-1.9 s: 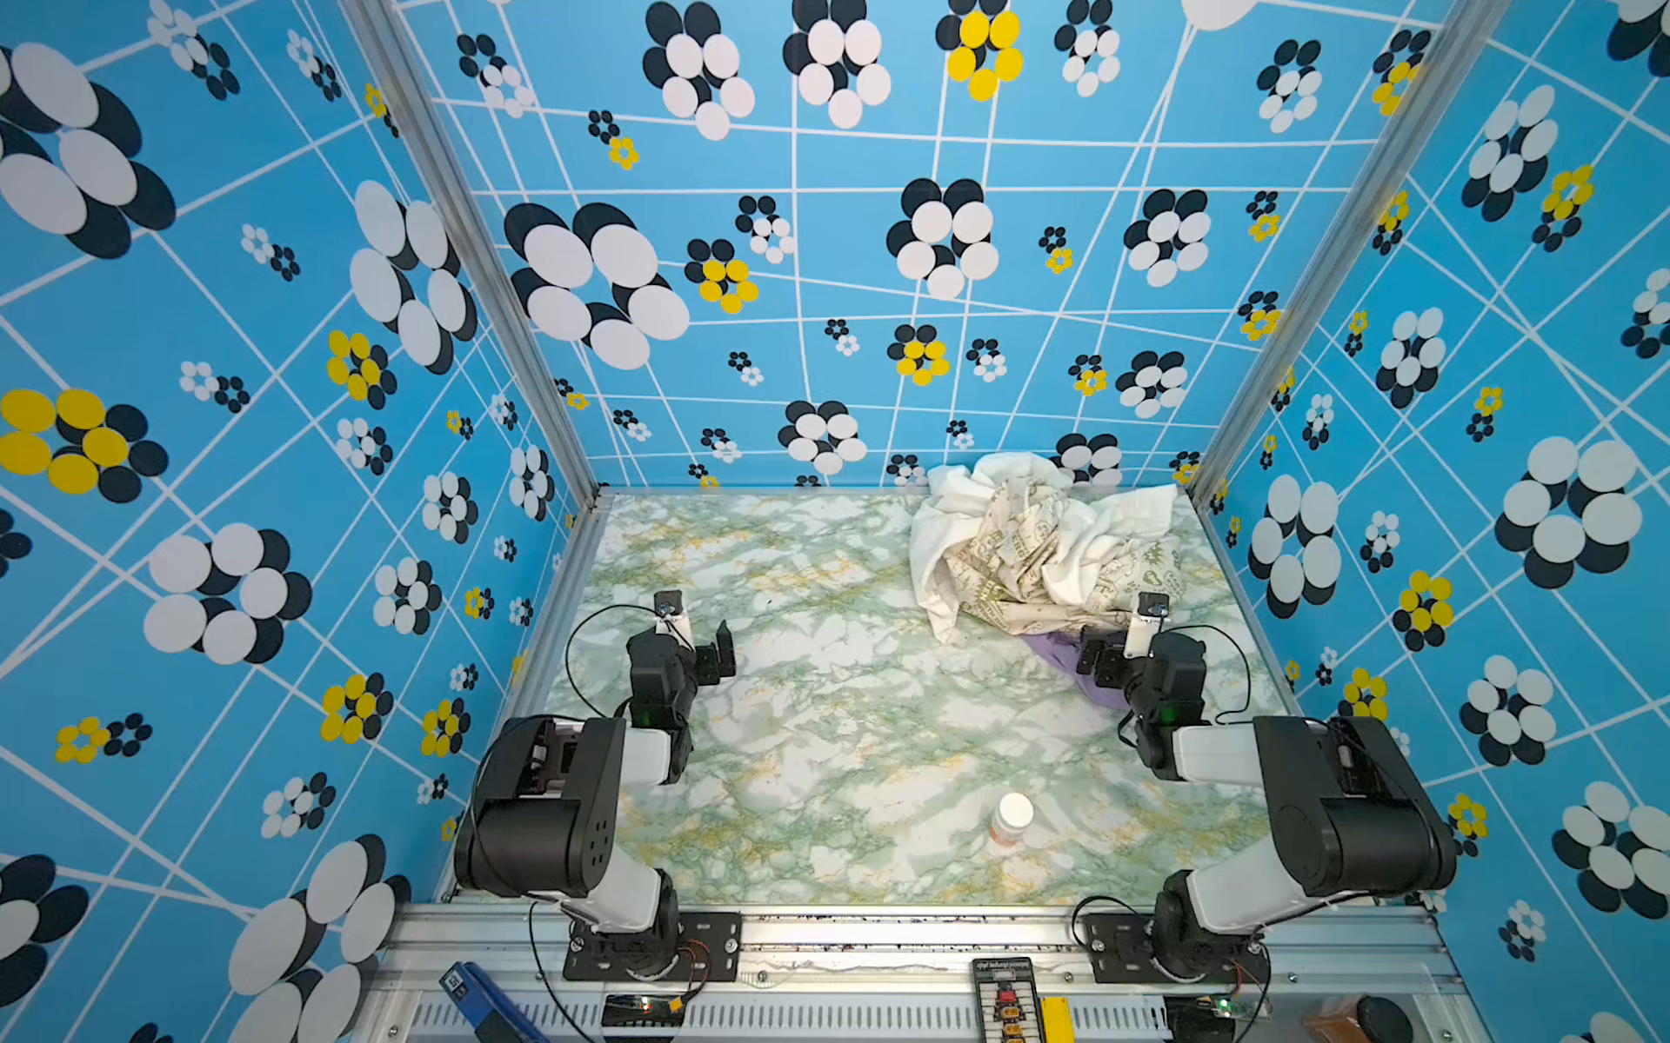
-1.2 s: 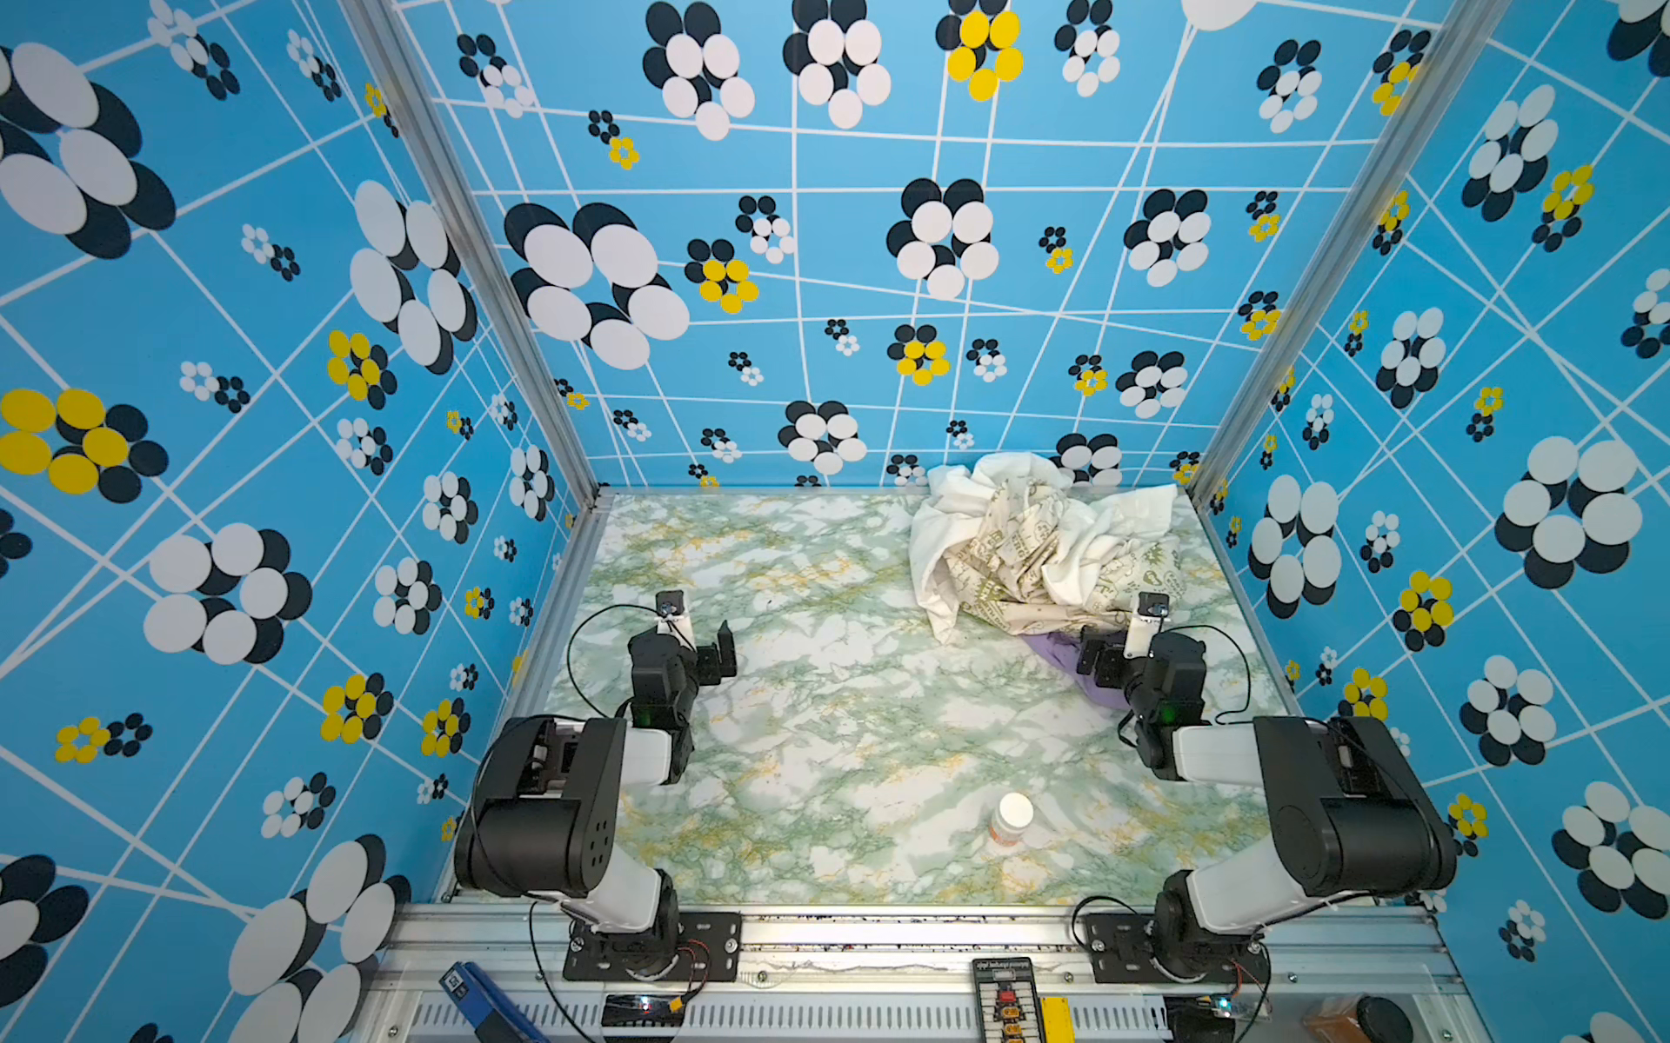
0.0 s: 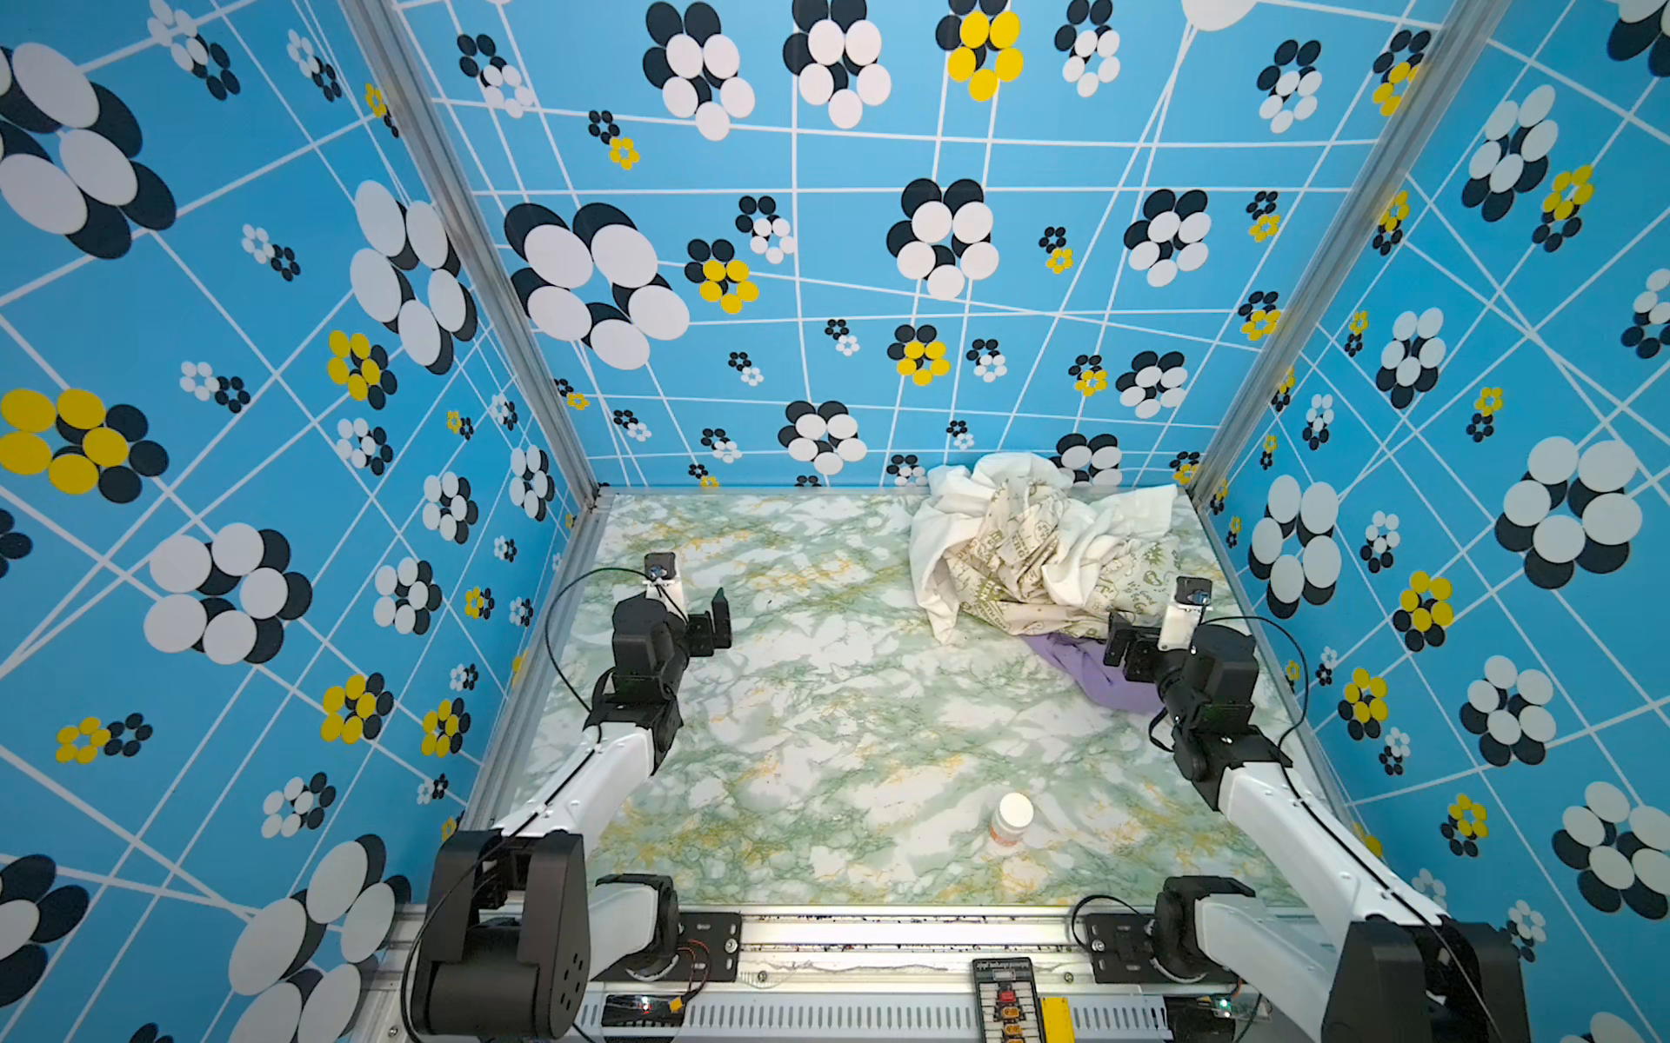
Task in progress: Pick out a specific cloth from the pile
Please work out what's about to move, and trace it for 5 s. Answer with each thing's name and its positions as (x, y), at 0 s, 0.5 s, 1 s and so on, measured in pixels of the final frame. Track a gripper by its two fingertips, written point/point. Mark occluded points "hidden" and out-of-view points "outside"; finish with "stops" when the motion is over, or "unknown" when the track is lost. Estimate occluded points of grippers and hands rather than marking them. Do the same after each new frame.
purple cloth: (1093, 657) (1093, 657) (1093, 657) (1093, 657) (1094, 657) (1105, 648) (1122, 631) (1135, 625) (1149, 617) (1185, 591) (1177, 553)
robot's left gripper: (654, 593)/(721, 593) (644, 591)/(711, 581) (705, 624)/(769, 616) (748, 639)/(808, 634) (733, 652)/(794, 638) (738, 616)/(801, 607) (742, 595)/(806, 590) (746, 591)/(809, 587) (749, 586)/(812, 582) (756, 582)/(818, 580) (761, 576)/(823, 576)
robot's right gripper: (1113, 615)/(1182, 620) (1125, 644)/(1192, 659) (1112, 648)/(1152, 664) (1119, 650)/(1149, 668) (1131, 680)/(1132, 681) (1153, 637)/(1154, 638) (1180, 587)/(1181, 588) (1200, 542)/(1202, 543) (1218, 528)/(1220, 528) (1262, 464)/(1264, 465) (1236, 401)/(1238, 402)

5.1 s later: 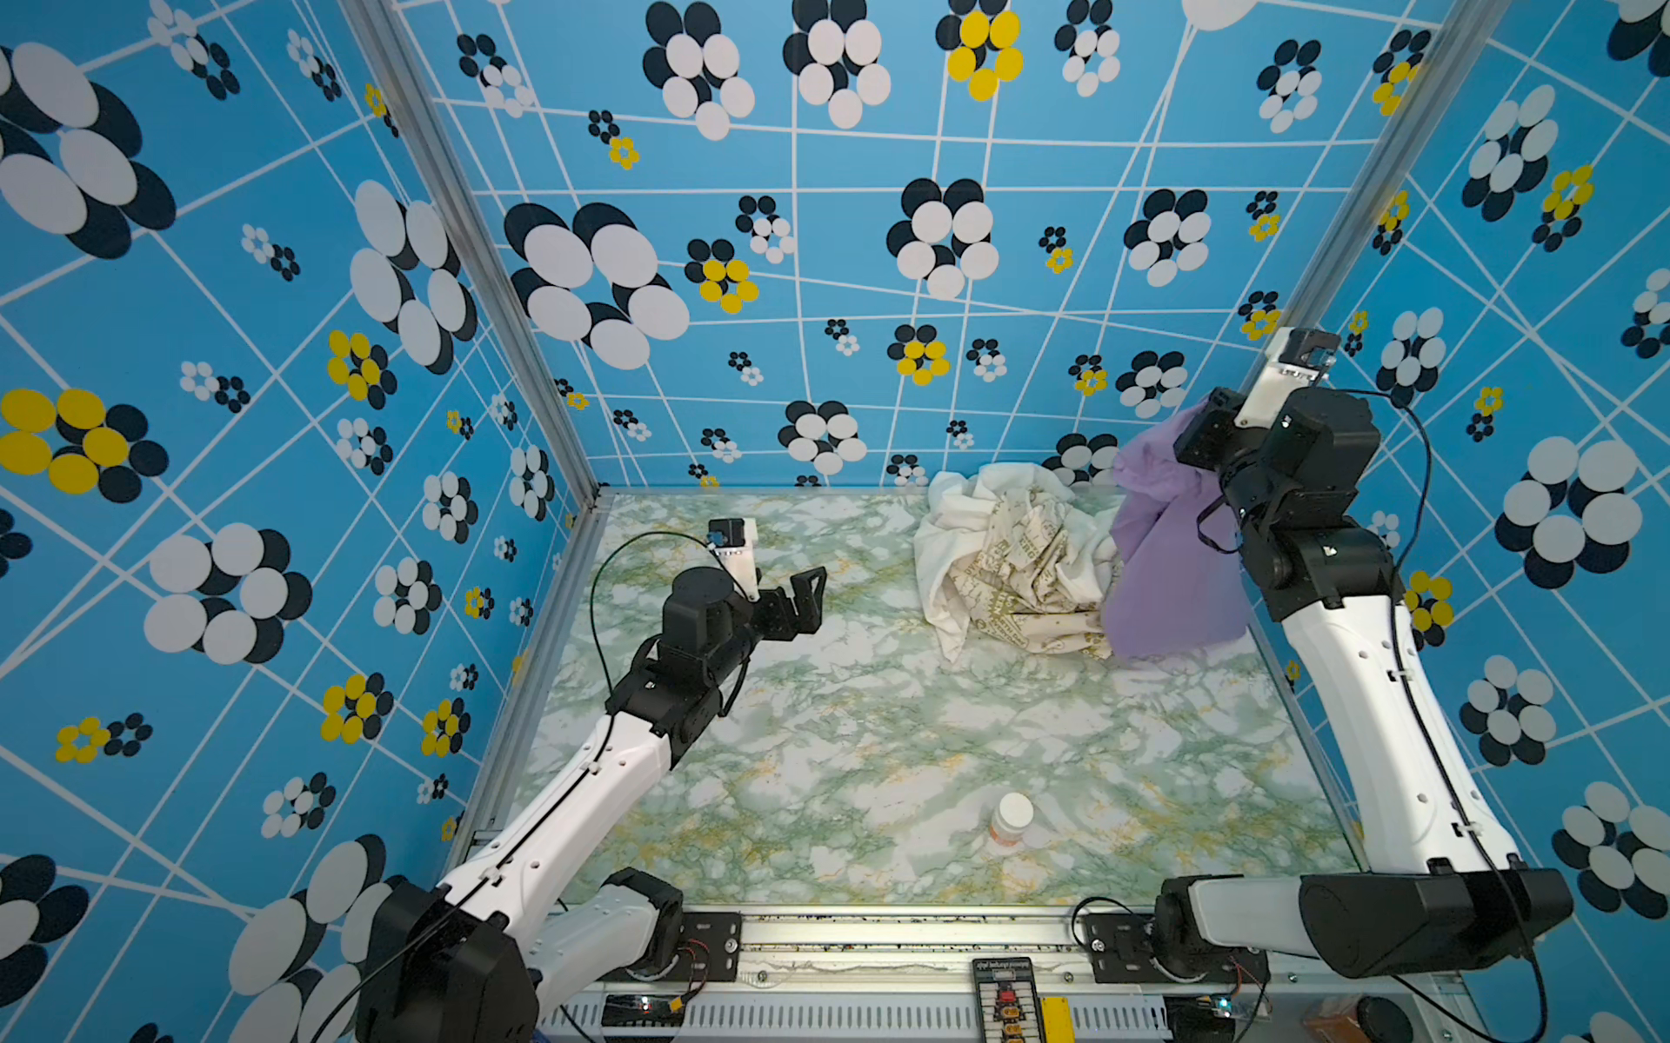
purple cloth: (1174, 545) (1081, 594) (1065, 621) (1065, 621) (1065, 621) (1065, 621) (1065, 621) (1065, 623) (1072, 609) (1092, 581) (1073, 530)
robot's right gripper: (1214, 392)/(1215, 392) (977, 488)/(993, 482) (1010, 529)/(1070, 516) (1138, 563)/(1186, 592) (1113, 571)/(1136, 593) (1120, 579)/(1121, 580) (1107, 558)/(1125, 577) (1107, 584)/(1108, 585) (1146, 540)/(1147, 541) (1193, 489)/(1194, 490) (1162, 393)/(1163, 394)

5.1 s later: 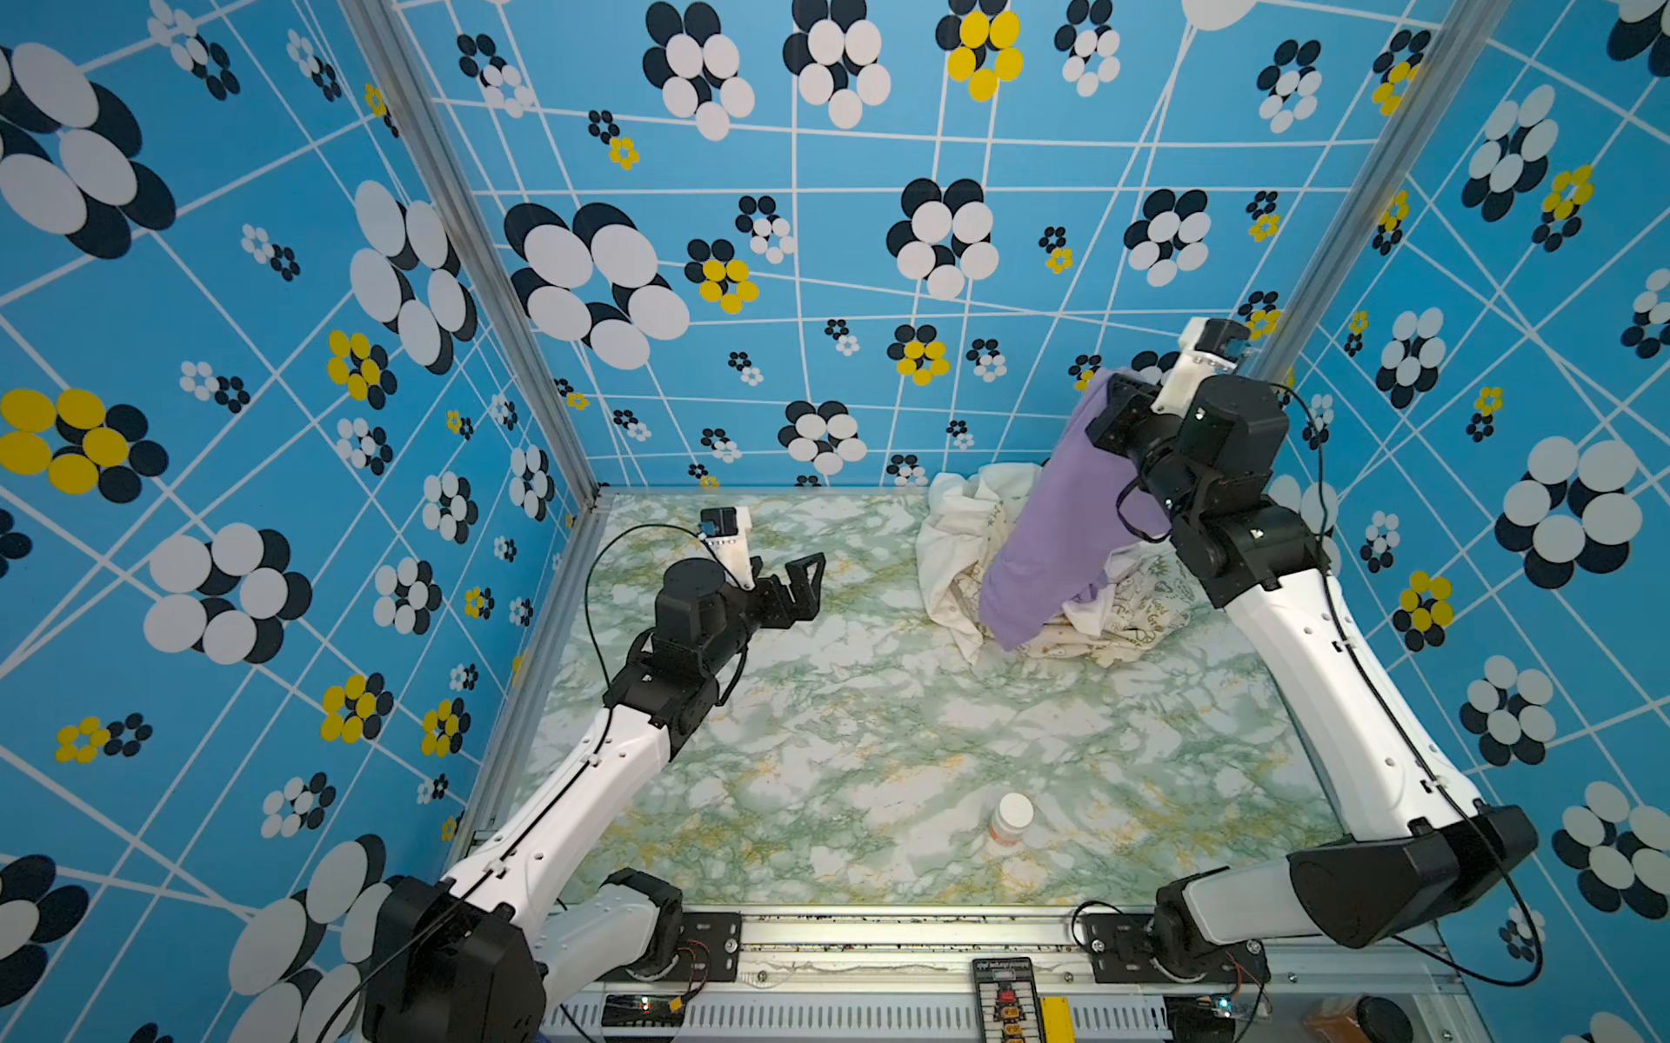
purple cloth: (1067, 516) (934, 576) (898, 623) (898, 623) (895, 622) (880, 614) (851, 590) (737, 496) (677, 486) (703, 554) (723, 551)
cream patterned cloth: (1057, 600) (1041, 602) (1026, 597) (1026, 597) (1025, 597) (1022, 599) (1019, 601) stops
robot's left gripper: (763, 560)/(822, 558) (764, 557)/(823, 555) (779, 567)/(834, 551) (803, 623)/(847, 592) (821, 605)/(852, 580) (838, 611)/(839, 610) (792, 519)/(793, 517) (677, 330)/(678, 327) (692, 442)/(694, 440) (733, 492)/(735, 490) (778, 457)/(779, 455)
robot's right gripper: (1110, 379)/(1112, 379) (886, 497)/(911, 487) (901, 518)/(952, 492) (939, 524)/(992, 501) (945, 522)/(998, 501) (946, 523)/(1000, 501) (940, 532)/(1001, 507) (935, 531)/(995, 505) (928, 527)/(987, 502) stops

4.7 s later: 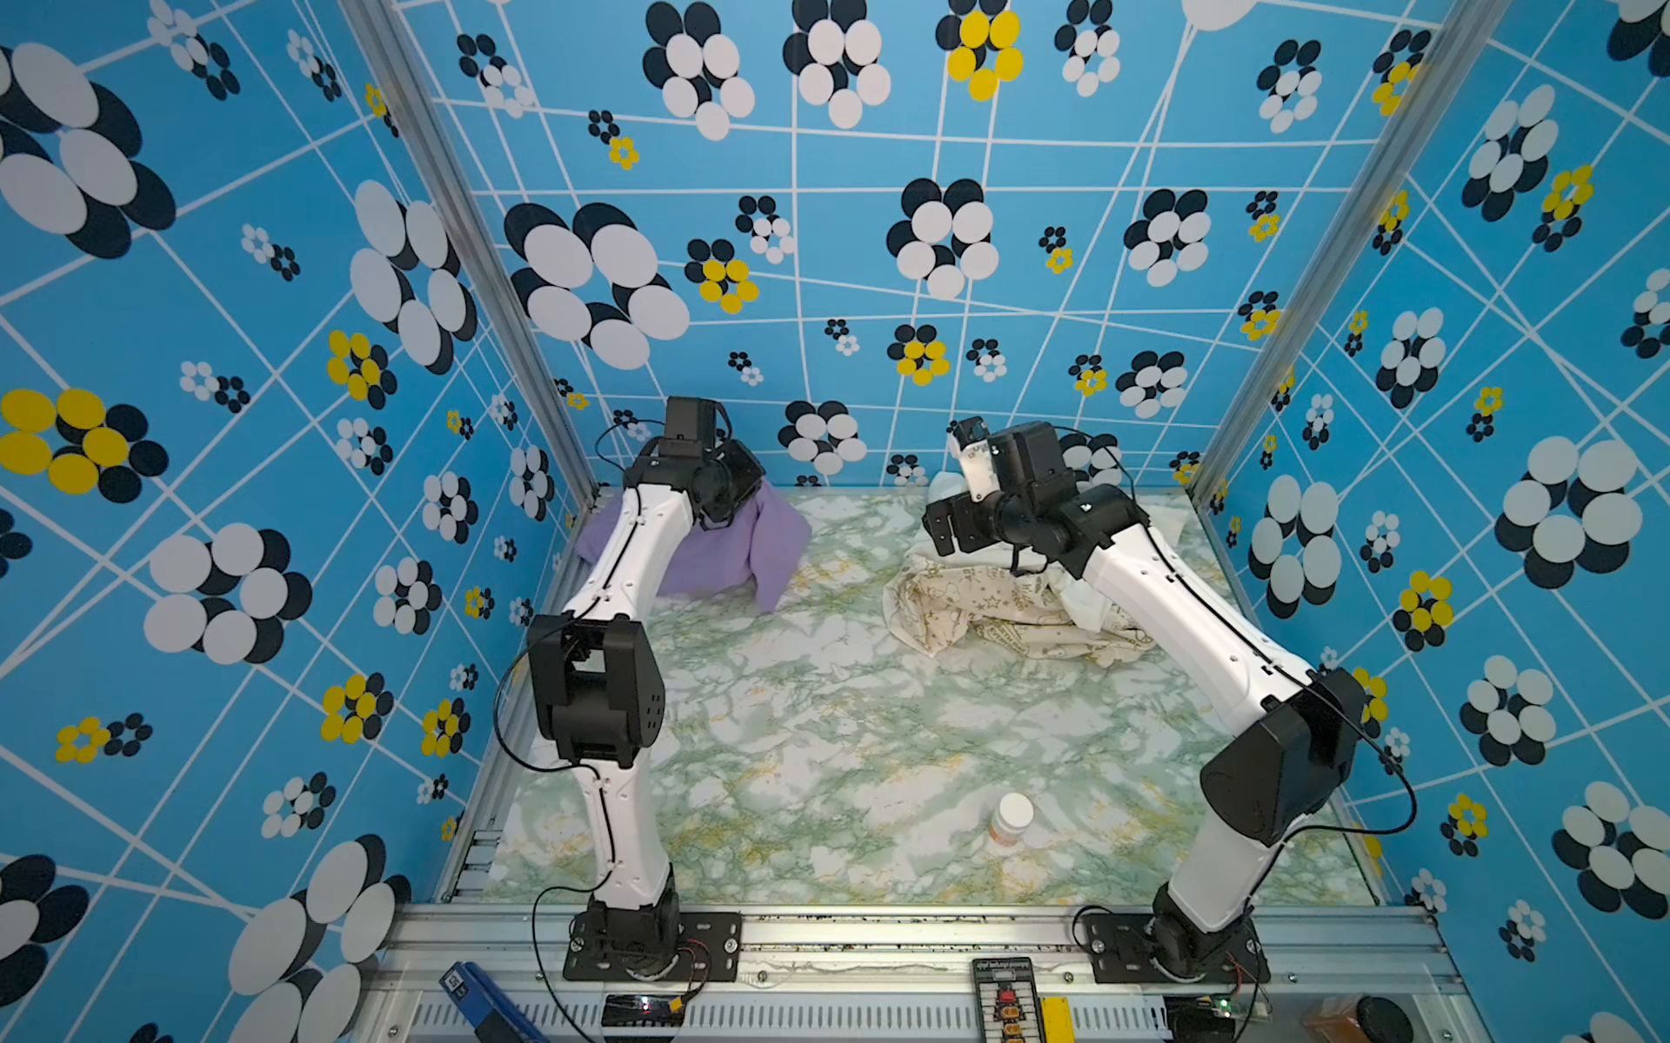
purple cloth: (699, 542) (735, 555) (735, 581) (725, 595) stops
robot's left gripper: (758, 481)/(759, 479) (759, 478)/(761, 476) (697, 623)/(698, 621) (674, 692)/(700, 654) (677, 578)/(713, 522) (736, 629)/(769, 581) (735, 631)/(771, 584) (672, 529)/(726, 490) (632, 634)/(698, 612) (640, 641)/(705, 627) (646, 639)/(709, 629)
robot's right gripper: (925, 521)/(985, 499) (918, 516)/(978, 498) (914, 519)/(973, 500) (914, 534)/(970, 512) (922, 548)/(979, 524) (927, 542)/(984, 519) (929, 541)/(987, 518) (967, 548)/(1028, 534) (1077, 610)/(1142, 618) (1112, 648)/(1179, 664) (1108, 632)/(1174, 647)

